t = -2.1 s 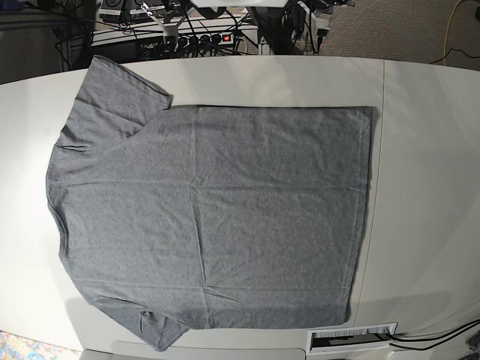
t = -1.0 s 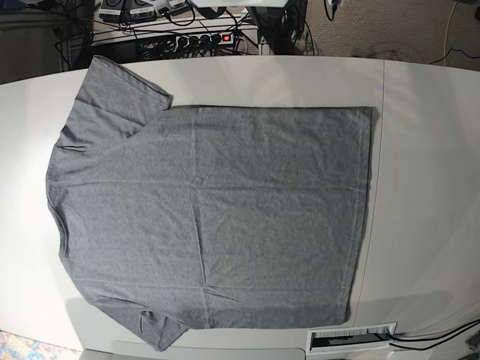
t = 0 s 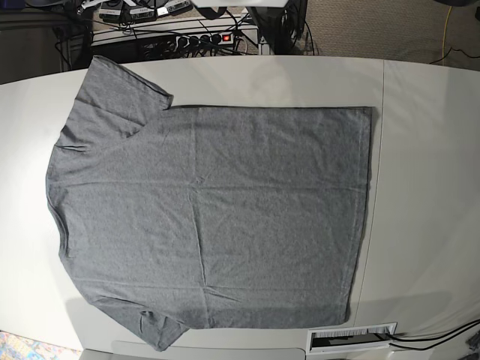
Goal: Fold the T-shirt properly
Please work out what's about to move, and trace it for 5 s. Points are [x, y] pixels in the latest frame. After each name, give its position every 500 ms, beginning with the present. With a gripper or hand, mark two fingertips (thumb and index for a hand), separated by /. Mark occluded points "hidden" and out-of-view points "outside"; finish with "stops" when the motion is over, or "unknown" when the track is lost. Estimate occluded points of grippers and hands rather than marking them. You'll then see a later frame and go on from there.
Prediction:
grey T-shirt: [205, 208] [205, 208] [205, 208] [205, 208] [205, 208] [205, 208] [205, 208] [206, 208] [210, 209] [216, 200] [217, 197]
robot's left gripper: outside outside [355, 19]/[355, 18] [354, 56]/[353, 55] [347, 83]/[346, 82] [354, 94]/[353, 93] [354, 113]/[349, 104] [343, 124]/[341, 115] [358, 132]/[358, 131] [358, 103]/[358, 101] [358, 98]/[358, 96]
robot's right gripper: outside [91, 23]/[90, 23] [72, 42]/[72, 42] [70, 57]/[70, 57] [62, 81]/[62, 81] [64, 86]/[64, 86] [66, 84]/[64, 87] [63, 84]/[61, 87] [54, 92]/[52, 95] [79, 71]/[77, 75] [115, 34]/[114, 38]

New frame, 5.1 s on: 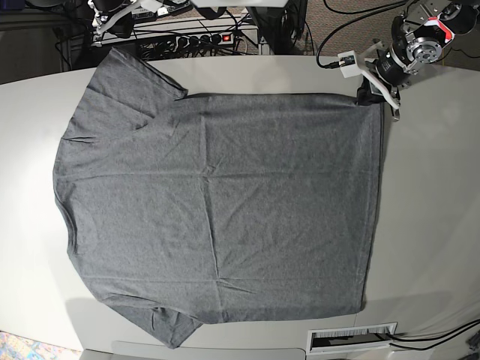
grey T-shirt: [217, 197] [217, 197] [217, 197] [217, 197] [217, 195] [215, 184] [221, 185] [227, 187] [233, 188] [233, 201] [235, 205]
robot's left gripper: [358, 98]/[358, 96] [358, 98]/[358, 96] [358, 98]/[358, 96] [358, 98]/[358, 96] [358, 97]/[358, 96] [360, 80]/[359, 78] [379, 52]/[379, 51] [378, 75]/[378, 74] [384, 133]/[384, 132] [380, 160]/[379, 159] [376, 176]/[375, 175]
robot's right gripper: [118, 31]/[116, 37] [115, 50]/[109, 62] [128, 43]/[121, 56] [128, 52]/[120, 64] [116, 60]/[115, 61] [119, 37]/[118, 38] [97, 46]/[96, 47] [88, 78]/[87, 79] [71, 120]/[69, 121] [69, 149]/[67, 150] [80, 184]/[79, 185]

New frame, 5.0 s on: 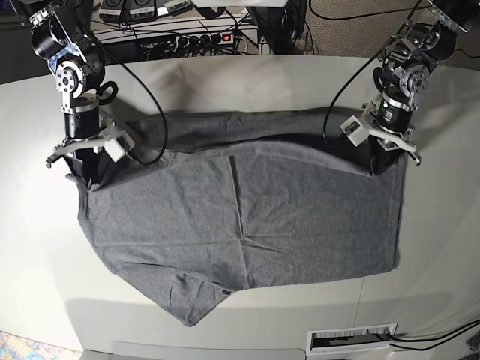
grey T-shirt: [235, 205] [235, 208] [235, 211] [235, 210] [235, 210] [235, 210] [238, 211] [247, 207] [260, 192] [266, 181] [269, 175]
robot's left gripper: [376, 176]/[375, 175] [384, 185]/[383, 184] [385, 195]/[384, 194] [389, 199]/[382, 191] [367, 181]/[367, 181] [366, 165]/[365, 164] [376, 169]/[376, 168] [398, 153]/[398, 153] [423, 126]/[423, 125] [432, 116]/[432, 116] [434, 102]/[434, 102]
robot's right gripper: [80, 184]/[79, 185] [67, 209]/[66, 210] [73, 205]/[71, 206] [76, 199]/[68, 203] [81, 175]/[80, 175] [107, 155]/[107, 155] [101, 144]/[101, 145] [99, 135]/[99, 135] [113, 118]/[112, 118] [109, 109]/[109, 109] [111, 108]/[110, 108]

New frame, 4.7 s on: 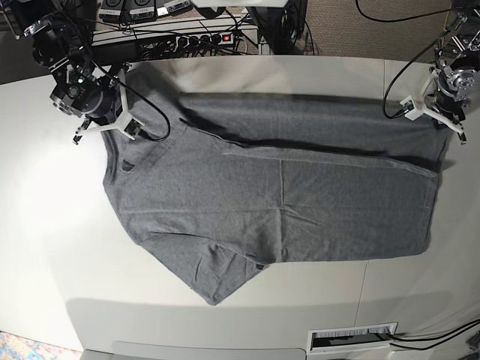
grey T-shirt: [268, 178] [270, 173] [271, 170] [271, 170] [271, 170] [271, 170] [271, 169] [267, 161] [264, 153] [262, 146] [262, 145]
robot's left gripper: [433, 113]/[433, 112] [432, 102]/[432, 102] [422, 109]/[422, 108] [427, 120]/[425, 114] [428, 151]/[425, 145] [412, 136]/[412, 136] [398, 150]/[398, 149] [394, 128]/[393, 127] [389, 99]/[389, 98] [385, 96]/[385, 96] [395, 139]/[395, 138]
robot's right gripper: [111, 108]/[111, 108] [117, 113]/[116, 114] [128, 140]/[120, 149] [137, 181]/[128, 188] [136, 202]/[126, 208] [154, 163]/[154, 163] [151, 160]/[151, 160] [150, 150]/[149, 150] [141, 130]/[140, 130] [140, 132]/[140, 132] [136, 134]/[136, 135]

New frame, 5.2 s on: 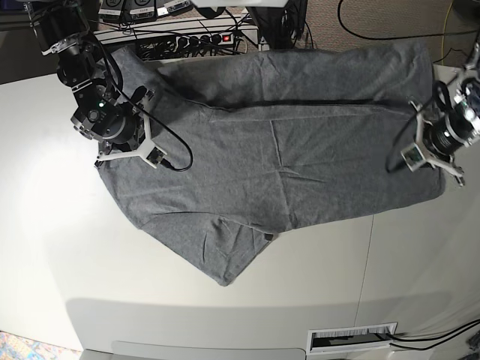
grey T-shirt: [262, 144] [262, 144] [262, 144] [261, 144] [261, 145] [260, 145] [259, 145] [259, 145] [259, 145] [258, 145] [252, 142]
human hand: outside outside [1, 98]/[7, 162] [2, 93]/[10, 153] outside outside outside outside outside outside outside
robot's left gripper: [411, 168]/[410, 168] [441, 202]/[431, 195] [452, 207]/[441, 203] [435, 199]/[424, 196] [424, 203]/[422, 202] [413, 204]/[412, 203] [409, 196]/[407, 195] [414, 195]/[412, 195] [414, 195]/[413, 195] [414, 196]/[413, 195] [427, 203]/[426, 202]
robot's right gripper: [136, 135]/[136, 135] [138, 137]/[138, 137] [136, 139]/[135, 139] [136, 139]/[135, 139] [121, 157]/[121, 157] [139, 200]/[132, 205] [125, 240]/[114, 244] [132, 223]/[123, 228] [137, 215]/[127, 219] [133, 209]/[132, 210] [109, 216]/[108, 216]

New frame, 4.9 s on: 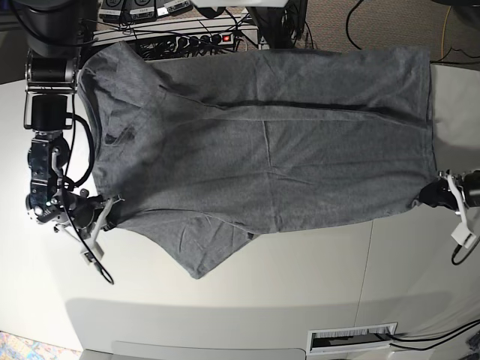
grey T-shirt: [254, 144] [243, 132] [240, 110] [239, 104] [237, 102] [235, 101] [230, 100] [225, 101] [226, 107] [229, 119] [231, 131]
robot's left gripper: [422, 201]/[421, 201] [430, 176]/[430, 175] [453, 156]/[452, 155] [446, 116]/[445, 115] [434, 82]/[433, 82] [426, 85]/[420, 79] [403, 92]/[397, 87] [395, 108]/[389, 102] [397, 119]/[391, 113] [400, 138]/[393, 132] [396, 150]/[389, 144]
robot's right gripper: [111, 216]/[110, 217] [110, 191]/[109, 191] [104, 158]/[103, 159] [95, 142]/[94, 142] [94, 139]/[93, 140] [92, 119]/[91, 120] [88, 119]/[82, 124] [84, 121]/[78, 125] [83, 132]/[82, 132] [83, 159]/[82, 159] [85, 158]/[85, 158]

